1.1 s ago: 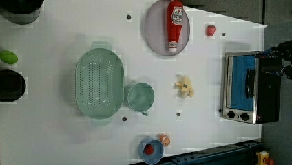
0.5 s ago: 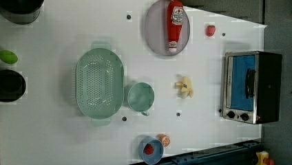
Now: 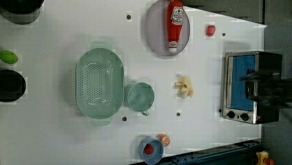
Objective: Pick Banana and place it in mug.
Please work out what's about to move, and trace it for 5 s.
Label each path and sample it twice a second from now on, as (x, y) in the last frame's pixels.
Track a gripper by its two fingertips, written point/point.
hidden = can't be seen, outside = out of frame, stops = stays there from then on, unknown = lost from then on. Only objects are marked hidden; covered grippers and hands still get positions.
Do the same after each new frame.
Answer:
peeled toy banana: (185, 87) (185, 87) (185, 87) (185, 87) (184, 86) (194, 91) (227, 91) (248, 92) (214, 101) (170, 105) (141, 103)
black robot gripper: (239, 79)/(249, 98) (200, 89)/(214, 101) (190, 83)/(203, 93) (181, 83)/(193, 93) (181, 82)/(188, 87) (190, 88)/(194, 90) (222, 87)/(226, 90) (244, 87)/(247, 90) (210, 95)/(214, 98) (166, 99)/(170, 102) (139, 98)/(143, 101)

